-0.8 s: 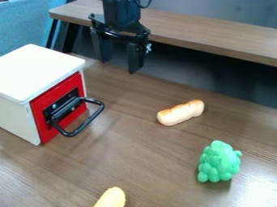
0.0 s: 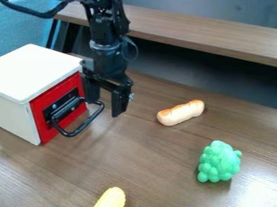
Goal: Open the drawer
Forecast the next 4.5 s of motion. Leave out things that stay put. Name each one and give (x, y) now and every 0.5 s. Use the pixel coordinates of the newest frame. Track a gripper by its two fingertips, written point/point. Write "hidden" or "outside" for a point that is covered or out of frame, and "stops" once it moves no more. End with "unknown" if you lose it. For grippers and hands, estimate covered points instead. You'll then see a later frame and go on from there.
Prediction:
red-fronted wooden drawer with black handle: (42, 99) (42, 99) (42, 99) (42, 99) (54, 104) (68, 110) (73, 113) (78, 115) (81, 117) (81, 117)
black robot gripper: (92, 102)/(117, 115) (86, 108)/(109, 125) (82, 117)/(104, 134) (85, 126)/(107, 141) (100, 135)/(120, 151) (114, 141)/(132, 160) (114, 139)/(134, 159) (115, 136)/(136, 157) (107, 124)/(129, 144) (85, 97)/(111, 115)

